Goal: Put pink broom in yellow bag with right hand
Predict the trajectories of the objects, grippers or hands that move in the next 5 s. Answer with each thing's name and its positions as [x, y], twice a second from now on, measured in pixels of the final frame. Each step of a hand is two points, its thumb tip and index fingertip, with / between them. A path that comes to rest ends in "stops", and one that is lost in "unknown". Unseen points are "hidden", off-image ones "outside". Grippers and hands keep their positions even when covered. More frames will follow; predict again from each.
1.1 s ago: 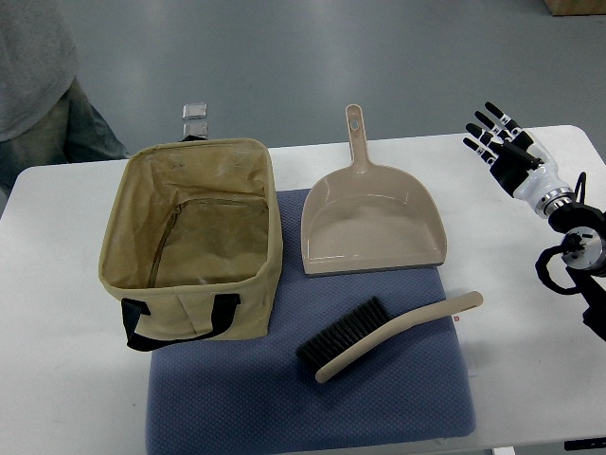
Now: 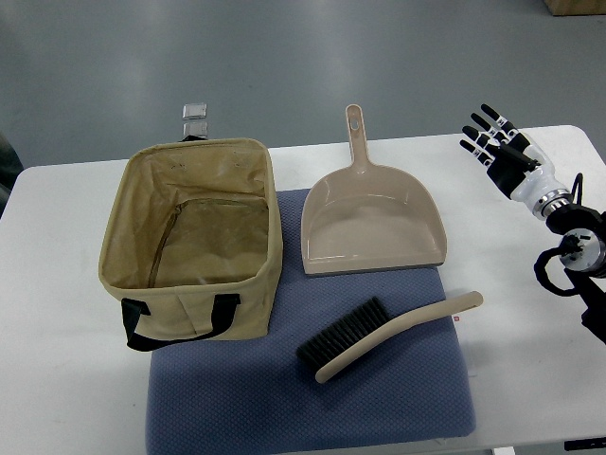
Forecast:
white and black five-fingered robot hand: [487, 148]/[460, 142] [488, 146]/[461, 141] [487, 146]/[460, 141] [483, 147]/[456, 140] [471, 147]/[447, 134] [425, 179]/[413, 144] [416, 285]/[360, 220] [437, 323]/[375, 278] [441, 331]/[388, 301] [445, 329]/[402, 310] [440, 323]/[410, 310]

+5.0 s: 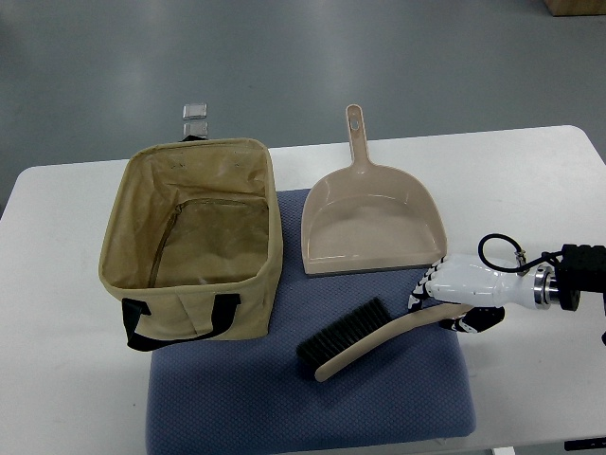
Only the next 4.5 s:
pink hand broom with black bristles: [379, 336] [377, 275] [376, 214] [352, 129] [261, 119] [241, 188] [233, 191] stops
white and black five-fingered robot hand: [440, 323]/[410, 310] [439, 251]/[414, 239] [438, 180]/[418, 169] [420, 89]/[401, 78] [325, 64]/[302, 49] [285, 112]/[248, 82] [303, 117]/[258, 64] [348, 117]/[325, 81] [393, 118]/[393, 97] [429, 118]/[447, 111]

